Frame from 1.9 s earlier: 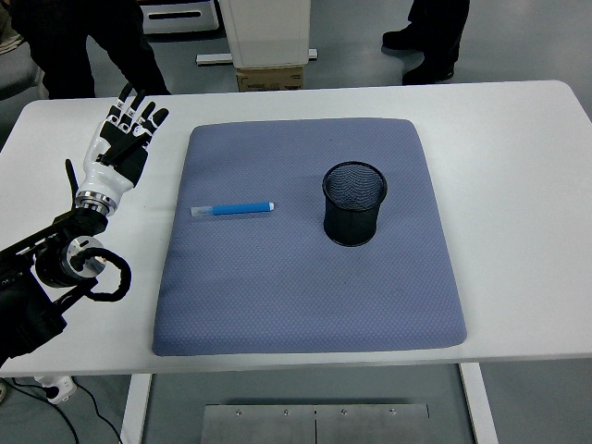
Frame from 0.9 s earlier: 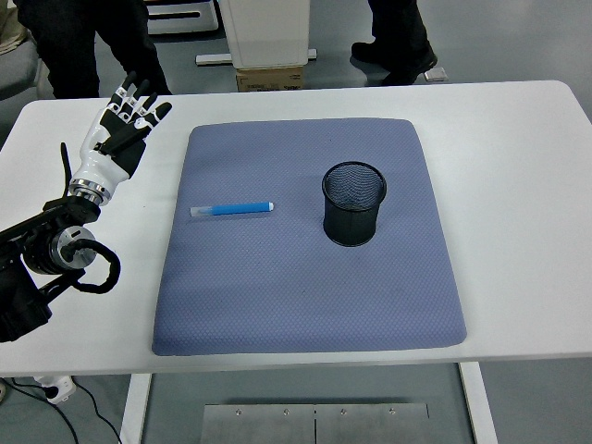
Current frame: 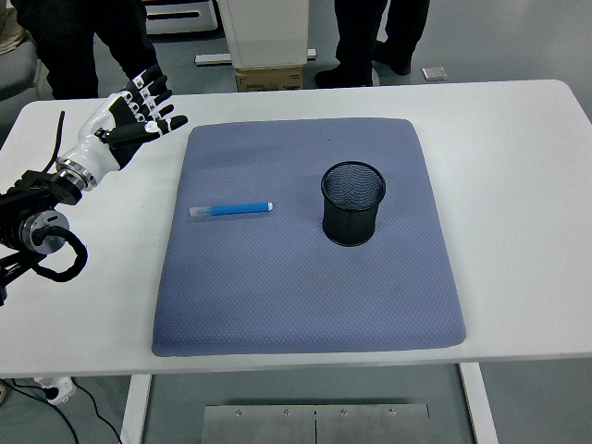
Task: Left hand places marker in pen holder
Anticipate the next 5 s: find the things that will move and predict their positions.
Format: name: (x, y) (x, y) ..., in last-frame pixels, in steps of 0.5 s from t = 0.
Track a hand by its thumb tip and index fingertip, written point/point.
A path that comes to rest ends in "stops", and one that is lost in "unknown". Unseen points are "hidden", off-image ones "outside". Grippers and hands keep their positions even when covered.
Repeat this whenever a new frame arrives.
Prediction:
black and white robot hand: (187, 119)/(158, 67) (199, 142)/(184, 81) (212, 156)/(211, 91) (234, 170)/(251, 100) (228, 183)/(248, 119) (234, 187)/(264, 124) (200, 189)/(235, 130) (201, 195)/(235, 138) (210, 218)/(242, 160) (209, 221)/(241, 165) (212, 219)/(240, 176)

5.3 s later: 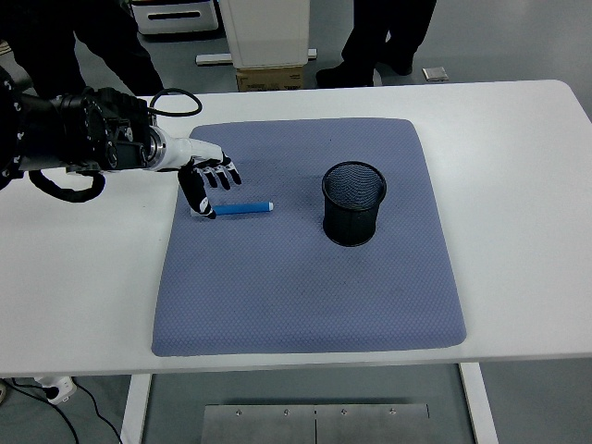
black and white robot hand: (214, 217)/(240, 182) (220, 214)/(243, 187) (225, 218)/(248, 192) (225, 220)/(247, 193) (224, 217)/(244, 195) (222, 214)/(241, 199) (217, 213)/(235, 199) (216, 211)/(233, 199) stops

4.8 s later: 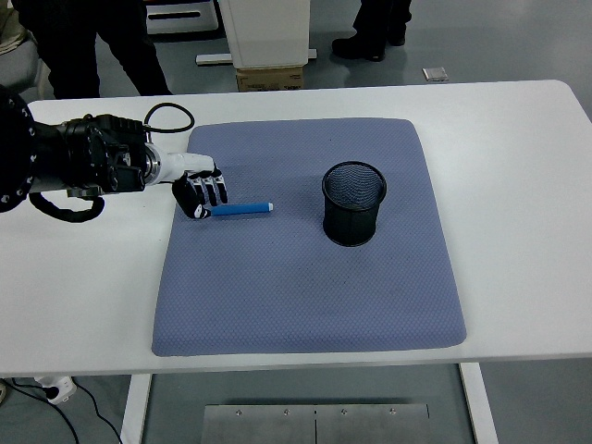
black and white robot hand: (210, 214)/(226, 202) (218, 212)/(235, 200) (227, 212)/(242, 199) (227, 214)/(242, 202) (225, 213)/(239, 205) (225, 212)/(238, 204) (225, 212)/(240, 202) (224, 214)/(238, 204) stops

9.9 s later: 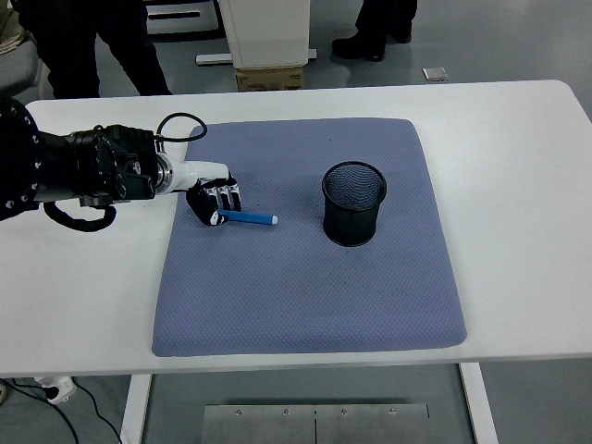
blue marker: (236, 216) (239, 207) (243, 194) (239, 184) (244, 180) (259, 149) (281, 134) (304, 121) (328, 130) (337, 140) (334, 145)
black and white robot hand: (226, 219)/(239, 211) (229, 210)/(242, 202) (233, 197)/(247, 189) (232, 177)/(239, 174) (239, 171)/(245, 168) (254, 140)/(261, 136) (274, 124)/(282, 121) (297, 110)/(304, 106) (321, 118)/(329, 114) (331, 127)/(339, 123) (330, 132)/(337, 128)

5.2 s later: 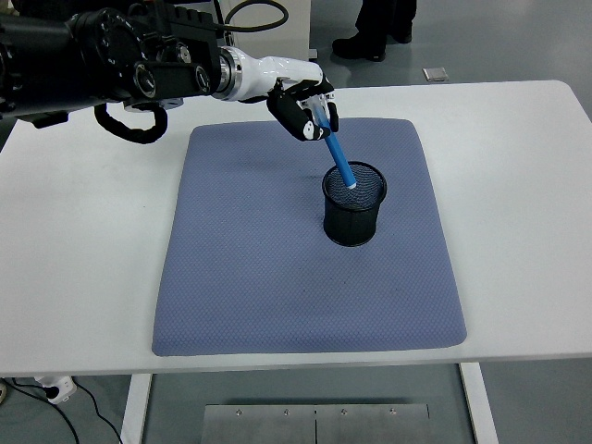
blue marker: (333, 146) (331, 147) (331, 141) (331, 160) (353, 201) stops
black and white robot hand: (328, 133)/(336, 130) (327, 134)/(334, 131) (327, 129)/(334, 126) (323, 129)/(342, 109) (322, 141)/(348, 87) (309, 135)/(337, 52) (252, 92)/(266, 16) (208, 50)/(193, 0) (167, 37)/(135, 0) (150, 47)/(119, 3) (149, 78)/(115, 41)

